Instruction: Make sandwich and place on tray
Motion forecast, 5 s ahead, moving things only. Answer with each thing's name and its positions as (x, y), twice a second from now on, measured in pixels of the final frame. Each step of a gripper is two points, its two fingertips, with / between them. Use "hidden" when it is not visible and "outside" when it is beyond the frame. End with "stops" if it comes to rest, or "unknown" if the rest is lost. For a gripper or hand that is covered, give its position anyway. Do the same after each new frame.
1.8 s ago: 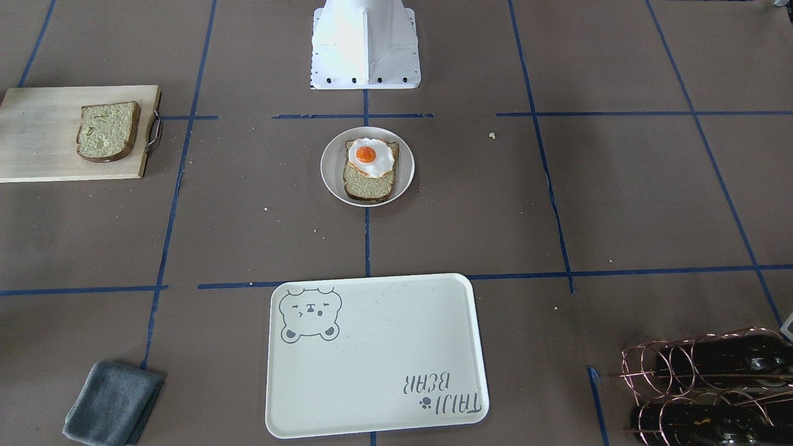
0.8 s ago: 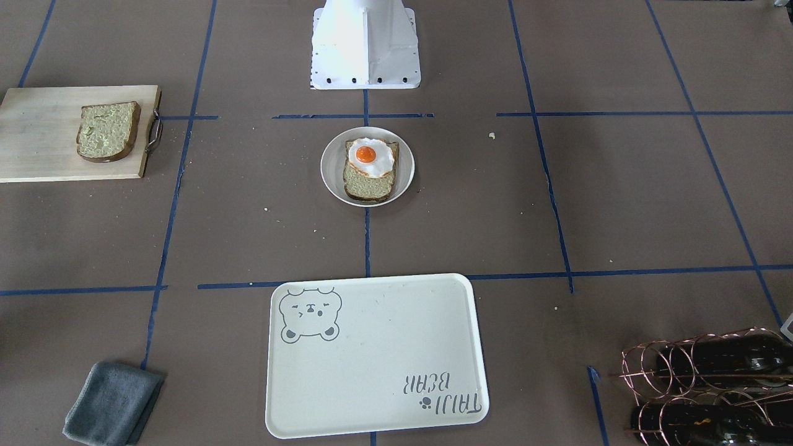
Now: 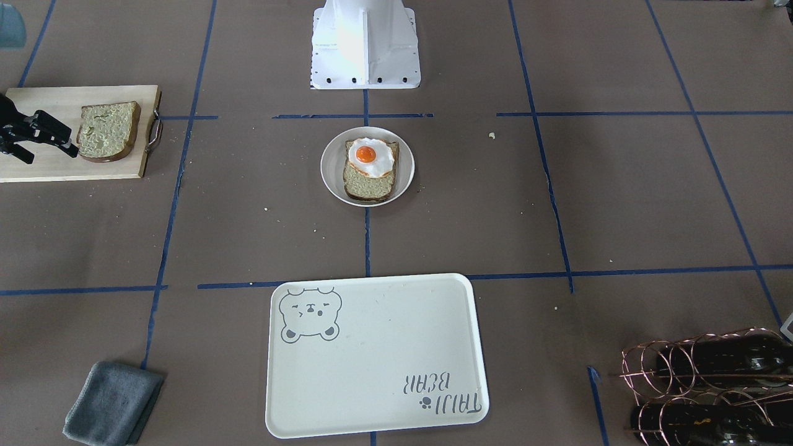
slice of bread: (108, 131) (108, 131) (108, 131) (108, 131) (108, 131) (108, 131) (112, 132) (121, 133) (149, 133) (202, 139) (272, 148)
robot's right gripper: (75, 154)/(34, 160) (95, 137)/(62, 141) (92, 137)/(64, 139) (85, 130)/(61, 132) (92, 130)/(69, 132) (95, 133)/(75, 135) (90, 135)/(86, 136) (95, 130)/(91, 131) (112, 125)/(110, 126) (217, 156)/(215, 157) (338, 164)/(335, 165)

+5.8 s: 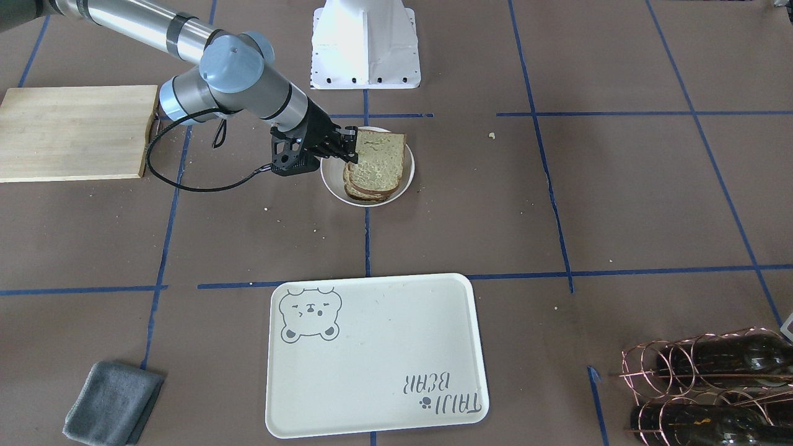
robot's left gripper: outside outside outside outside outside outside outside (755, 176)/(713, 158) (574, 178)/(545, 168) (457, 168)/(431, 164) (418, 163)/(403, 161)
robot's right gripper: (355, 161)/(353, 161) (348, 156)/(345, 156) (344, 154)/(341, 154) (347, 152)/(345, 152) (347, 153)/(344, 153) (346, 155)/(343, 155) (349, 157)/(341, 158) (354, 153)/(319, 159) (297, 160)/(261, 161) (245, 169)/(210, 167) (240, 172)/(205, 169)

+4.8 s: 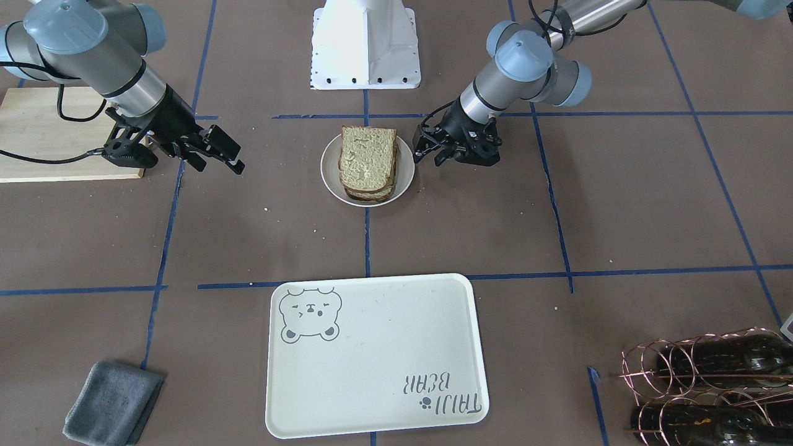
slice of bread: (368, 160) (368, 160) (366, 160) (364, 161) (366, 214) (367, 273) (367, 313) (366, 325) (364, 332) stops
round white plate: (367, 166) (367, 166) (365, 167) (363, 167) (365, 219) (368, 276) (369, 315) (367, 326) (367, 333) stops
bread slice with fried egg: (370, 170) (370, 170) (368, 170) (366, 171) (368, 223) (370, 279) (371, 318) (370, 329) (368, 335) stops
robot's left gripper: (431, 166)/(411, 163) (414, 162)/(401, 161) (405, 166)/(399, 165) (401, 169)/(399, 169) (401, 185)/(400, 186) (401, 252)/(400, 253) (401, 288)/(400, 289) (398, 298)/(397, 299) (399, 300)/(397, 302) (402, 298)/(396, 304) (456, 277)/(447, 280)
robot's right gripper: (240, 171)/(205, 169) (239, 172)/(204, 170) (237, 173)/(202, 170) (237, 172)/(202, 169) (234, 170)/(199, 168) (220, 158)/(185, 156) (216, 154)/(182, 152) (217, 154)/(182, 152) (217, 153)/(183, 151) (217, 152)/(183, 150) (190, 166)/(154, 161)

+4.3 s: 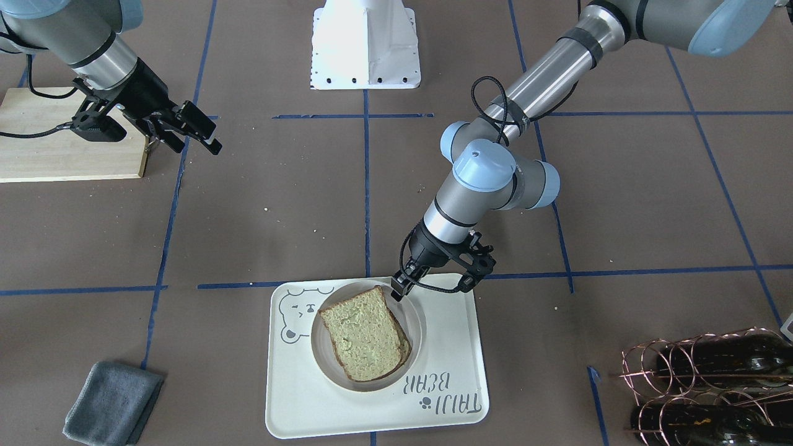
robot's left gripper: (401, 299)/(395, 304) (430, 289)/(423, 293) (542, 247)/(530, 247) (729, 211)/(711, 207) outside outside outside outside outside outside outside
robot's right gripper: (218, 152)/(184, 150) (204, 159)/(170, 156) (133, 179)/(91, 174) (4, 178)/outside outside stops

